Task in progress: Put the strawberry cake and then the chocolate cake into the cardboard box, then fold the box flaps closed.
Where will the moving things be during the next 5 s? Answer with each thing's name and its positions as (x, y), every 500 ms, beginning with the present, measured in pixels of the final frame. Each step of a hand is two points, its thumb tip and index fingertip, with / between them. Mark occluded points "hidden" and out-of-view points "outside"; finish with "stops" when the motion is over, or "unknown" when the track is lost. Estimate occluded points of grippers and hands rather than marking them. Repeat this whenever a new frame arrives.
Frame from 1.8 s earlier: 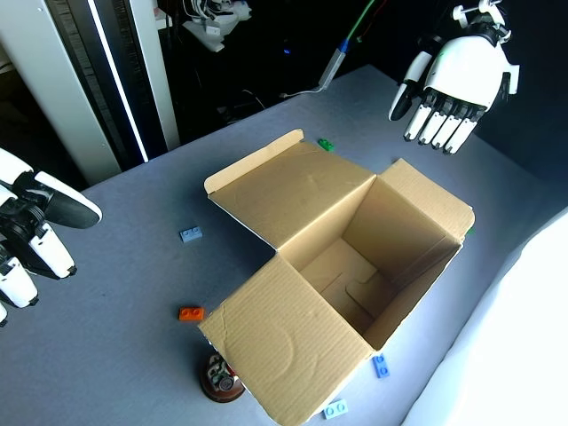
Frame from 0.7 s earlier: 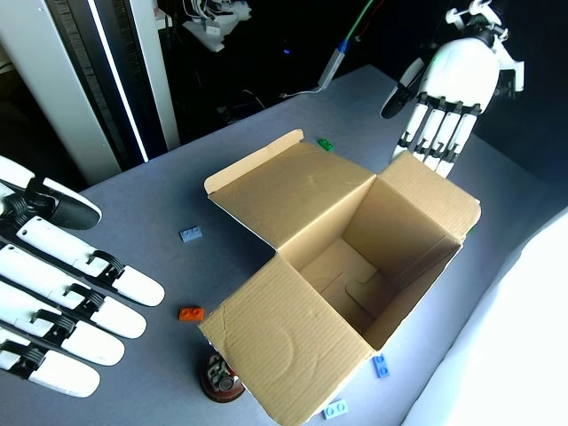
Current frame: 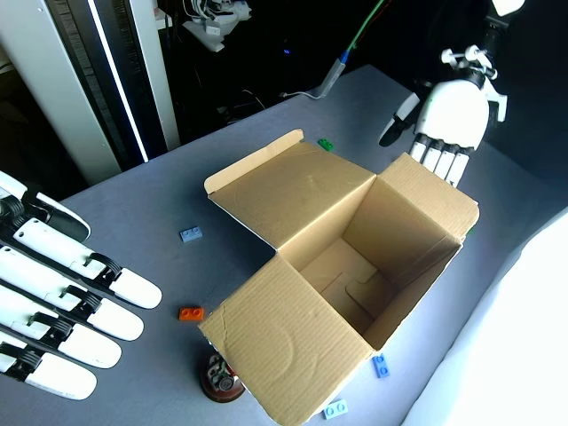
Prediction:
red and white strawberry cake: hidden hidden hidden hidden hidden hidden hidden hidden (456, 180) (478, 171) (489, 155)
left robot hand: (87, 233)/(157, 300) (89, 231)/(159, 298) (85, 236)/(159, 298) (82, 240)/(159, 298) (82, 241)/(160, 298) (82, 241)/(157, 300) (84, 238)/(160, 296) (83, 241)/(161, 296) (83, 241)/(161, 296) (90, 239)/(166, 287) (96, 234)/(173, 276)
right robot hand: (382, 144)/(401, 190) (380, 163)/(404, 210) (387, 175)/(407, 217) (394, 187)/(409, 223) (401, 198)/(409, 224) (404, 207)/(407, 224) (413, 201)/(415, 221) (432, 190)/(434, 211) (458, 173)/(464, 196) (478, 163)/(481, 190) (490, 147)/(490, 177)

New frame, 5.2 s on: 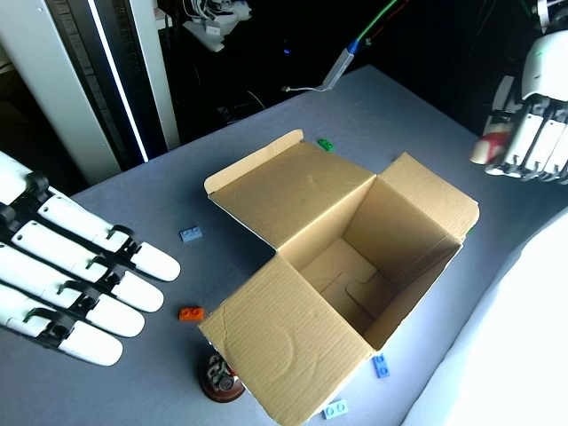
red and white strawberry cake: (491, 147) (443, 147) hidden hidden hidden hidden hidden (330, 270) (326, 272) (322, 274) (320, 275)
left robot hand: (98, 231)/(176, 271) (97, 231)/(175, 272) (96, 233)/(174, 274) (95, 235)/(172, 276) (96, 238)/(171, 285) (104, 250)/(171, 320) (112, 261)/(171, 355) (124, 274)/(178, 385) (154, 297)/(213, 394) (184, 320)/(248, 404) (201, 335)/(261, 406)
right robot hand: (492, 138)/(491, 170) (447, 138)/(438, 170) (416, 160)/(403, 190) (385, 181)/(368, 211) (362, 196)/(347, 229) (374, 187)/(378, 241) (385, 178)/(410, 252) (398, 168)/(438, 255) (413, 152)/(452, 228) (427, 136)/(466, 200) (417, 134)/(451, 187)

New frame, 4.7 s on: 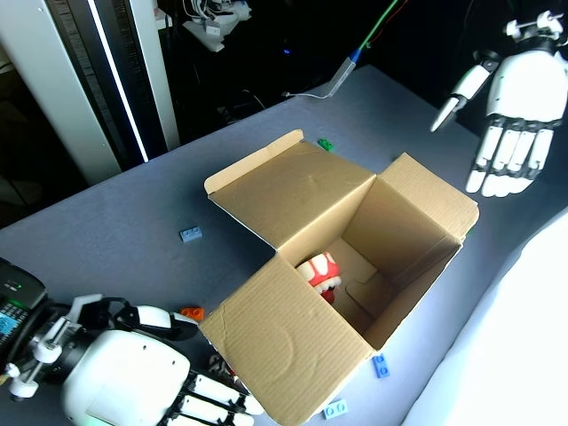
brown chocolate cake: (223, 377) (223, 377) (219, 375) (201, 366) (144, 390) (188, 365) (268, 298) (319, 241) hidden hidden hidden
left robot hand: (196, 329)/(262, 407) (204, 339)/(260, 405) (206, 348)/(252, 402) (190, 353)/(222, 396) (132, 373)/(167, 410) (166, 347)/(217, 387) (235, 285)/(306, 325) (299, 233)/(367, 255) (344, 222)/(400, 244) (354, 221)/(416, 248) (364, 219)/(432, 251)
right robot hand: (433, 130)/(471, 189) (406, 136)/(438, 186) (383, 141)/(409, 183) (374, 136)/(398, 179) (372, 137)/(395, 180) (372, 139)/(394, 181) (373, 141)/(393, 181) (372, 143)/(392, 183) (372, 144)/(393, 184) (375, 147)/(399, 186) (379, 149)/(405, 187)

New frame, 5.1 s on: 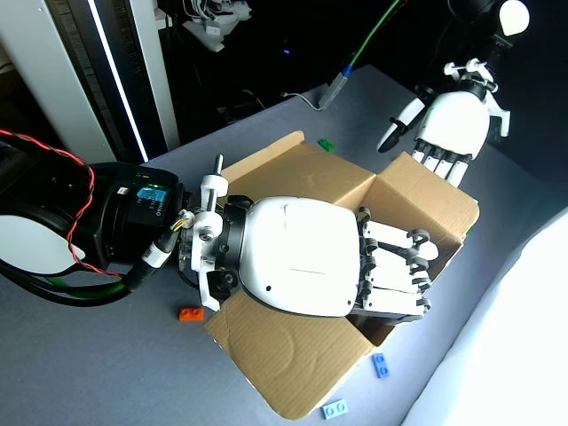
cardboard box with flaps: (336, 268) (336, 268) (336, 267) (335, 267) (334, 270) (332, 272) (332, 273) (331, 272) (338, 256) (342, 248) (343, 251)
left robot hand: (366, 219)/(435, 252) (302, 251)/(359, 310) (238, 284)/(284, 368) (175, 316)/(209, 424) (150, 330)/(195, 424) (162, 308)/(214, 397) (192, 294)/(238, 370) (220, 288)/(280, 381) (251, 244)/(327, 329) (274, 216)/(353, 279) (276, 218)/(349, 264)
right robot hand: (380, 150)/(406, 187) (392, 148)/(424, 189) (405, 145)/(441, 191) (417, 143)/(458, 193) (392, 129)/(422, 185) (361, 138)/(374, 196) (346, 158)/(353, 217) (347, 162)/(354, 223) (383, 156)/(408, 219) (410, 142)/(442, 202) (402, 135)/(420, 189)

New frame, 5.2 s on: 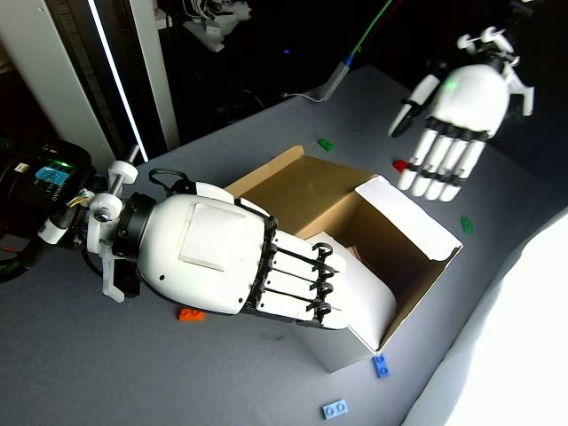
cardboard box with flaps: (344, 252) (343, 250) (342, 248) (341, 244) (338, 235) (355, 238) (365, 262) (366, 268) stops
left robot hand: (273, 222)/(344, 264) (244, 239)/(311, 310) (182, 262)/(238, 360) (115, 280)/(159, 392) (115, 277)/(160, 386) (117, 275)/(164, 381) (121, 272)/(169, 374) (123, 270)/(173, 368) (125, 269)/(176, 362) (127, 267)/(178, 357) (130, 259)/(175, 344)
right robot hand: (391, 135)/(403, 187) (364, 130)/(370, 178) (336, 121)/(333, 165) (314, 110)/(304, 154) (305, 104)/(295, 151) (316, 97)/(312, 142) (334, 127)/(332, 182) (348, 140)/(353, 200) (361, 147)/(375, 209) (375, 154)/(396, 218) (379, 142)/(399, 202)

